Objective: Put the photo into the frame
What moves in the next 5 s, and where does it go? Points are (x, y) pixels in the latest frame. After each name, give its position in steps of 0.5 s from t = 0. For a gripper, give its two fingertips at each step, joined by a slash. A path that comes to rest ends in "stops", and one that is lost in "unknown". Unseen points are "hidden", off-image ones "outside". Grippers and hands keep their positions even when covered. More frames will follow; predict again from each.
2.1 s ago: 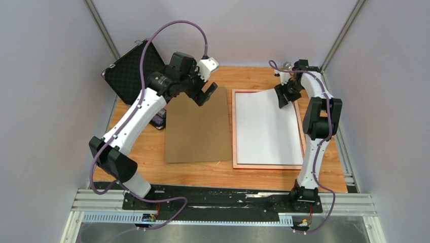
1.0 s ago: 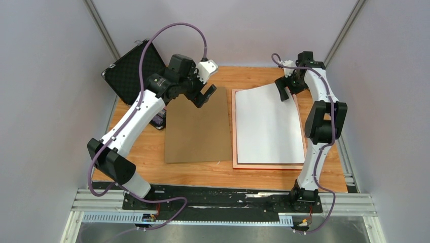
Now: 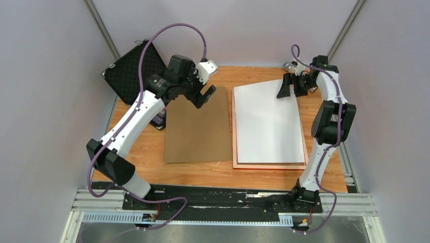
robot's left gripper: (194, 85)/(207, 100) (209, 92)/(220, 106) (248, 124)/(256, 138) (251, 127)/(260, 140) (252, 128)/(260, 141) (252, 128)/(260, 141) (253, 128)/(261, 141) (253, 129)/(261, 142) (254, 129)/(261, 143) (253, 129)/(260, 143) (252, 132)/(258, 147)
robot's right gripper: (277, 97)/(289, 97) (273, 100)/(283, 100) (273, 102)/(283, 102) (273, 103)/(283, 103) (273, 102)/(283, 103) (276, 93)/(287, 93) (275, 91)/(286, 92) (271, 89)/(278, 94) (279, 80)/(282, 87) (280, 84)/(287, 90) (284, 89)/(295, 93)

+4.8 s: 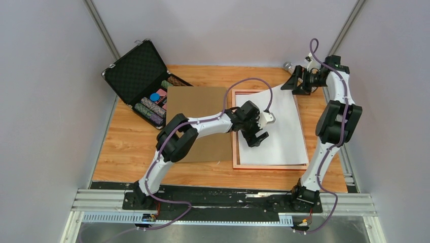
robot's left gripper: (252, 132)/(259, 146) (252, 132)/(258, 147) (247, 133)/(253, 148) (247, 132)/(254, 147) (247, 131)/(254, 146) (247, 131)/(254, 145) (247, 131)/(255, 145) (236, 118)/(245, 134) (190, 107)/(203, 120) (171, 105)/(186, 116) (165, 107)/(181, 117)
robot's right gripper: (282, 89)/(292, 93) (285, 93)/(297, 95) (284, 98)/(297, 101) (283, 102)/(295, 105) (283, 104)/(295, 107) (282, 107)/(295, 110) (283, 106)/(297, 108) (273, 114)/(287, 114) (259, 119)/(273, 116) stops

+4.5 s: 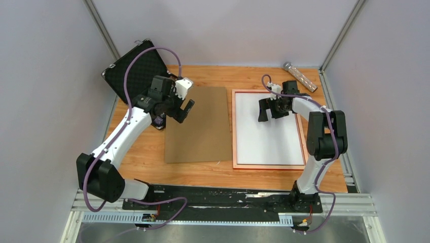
robot's left gripper: (171, 105)/(186, 116) (165, 107)/(181, 117) (156, 113)/(172, 121) (157, 128)/(172, 132) (158, 134)/(171, 136) (162, 136)/(173, 138) (168, 137)/(177, 138) (169, 137)/(178, 136) (170, 136)/(178, 136) (171, 135)/(178, 135) (173, 128)/(176, 129)
robot's right gripper: (259, 120)/(273, 117) (259, 120)/(273, 117) (247, 107)/(260, 102) (218, 118)/(229, 109) (216, 119)/(229, 112) (216, 120)/(230, 112) (217, 120)/(230, 113) (216, 120)/(230, 113) (214, 121)/(228, 115) stops

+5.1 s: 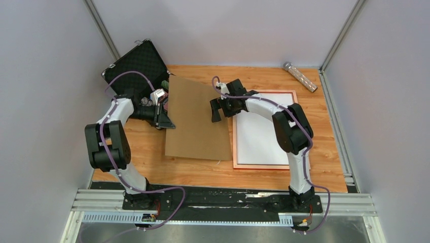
brown backing board: (198, 119) (194, 104) (192, 93) (192, 97) (192, 103) (193, 107) (192, 111) stops
robot's left gripper: (174, 127)/(176, 127) (172, 117)/(172, 117) (170, 102)/(170, 102) (170, 104)/(170, 104) (173, 110)/(173, 110) (176, 113)/(176, 113) (177, 114)/(178, 114) (175, 113)/(175, 113) (175, 114)/(175, 114) (174, 117)/(174, 117) (175, 117)/(175, 117)
robot's right gripper: (212, 121)/(226, 116) (210, 113)/(224, 107) (211, 100)/(224, 96) (215, 96)/(227, 94) (213, 107)/(224, 109) (211, 113)/(219, 117) (210, 119)/(216, 123) (209, 119)/(216, 124) (210, 120)/(220, 123) (218, 113)/(229, 114) (218, 104)/(228, 104)

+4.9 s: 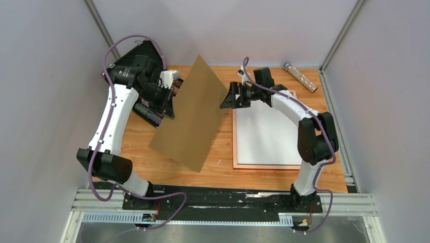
brown backing board: (190, 114) (195, 113) (193, 108) (193, 114) (194, 116) (198, 116) (208, 118) (213, 124) (215, 130) (218, 131) (221, 130)
robot's left gripper: (174, 117)/(174, 117) (179, 116)/(179, 116) (181, 110)/(182, 110) (186, 110)/(191, 112) (190, 108)/(197, 112) (195, 110)/(203, 115) (205, 112)/(212, 120) (206, 111)/(213, 119) (203, 110)/(212, 119) (200, 114)/(209, 123) (198, 113)/(208, 123)
robot's right gripper: (220, 107)/(231, 107) (209, 99)/(217, 100) (208, 109)/(214, 112) (203, 118)/(209, 121) (207, 116)/(213, 119) (213, 95)/(219, 96) (216, 89)/(221, 92) (218, 93)/(226, 96) (222, 107)/(228, 109) (224, 112)/(227, 113) (233, 111)/(234, 111)

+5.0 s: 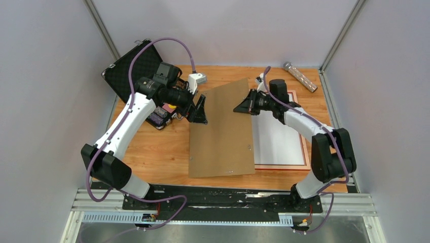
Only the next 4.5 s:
white photo sheet: (268, 128) (268, 128) (268, 128) (268, 128) (268, 128) (268, 128) (268, 128) (268, 128) (264, 129) (251, 134)
pink wooden picture frame: (268, 128) (268, 128) (268, 128) (268, 128) (268, 128) (268, 128) (268, 128) (268, 128) (264, 130) (251, 135)
brown backing board: (222, 130) (254, 110) (269, 115) (282, 121) (293, 125) (294, 130) (294, 130) (294, 130) (290, 130) (279, 128)
robot's left gripper: (198, 113)/(208, 123) (198, 110)/(208, 119) (201, 109)/(211, 117) (205, 111)/(215, 118) (214, 118)/(227, 122) (225, 123)/(236, 125) (232, 129)/(239, 130) (233, 129)/(237, 129) (231, 128)/(235, 128) (215, 127)/(219, 128)
robot's right gripper: (234, 110)/(235, 110) (269, 94)/(269, 94) (289, 99)/(289, 99) (306, 102)/(306, 102) (314, 109)/(314, 109) (316, 116)/(316, 116) (316, 116)/(316, 117) (316, 116)/(316, 117) (314, 116)/(314, 117) (300, 111)/(300, 112)

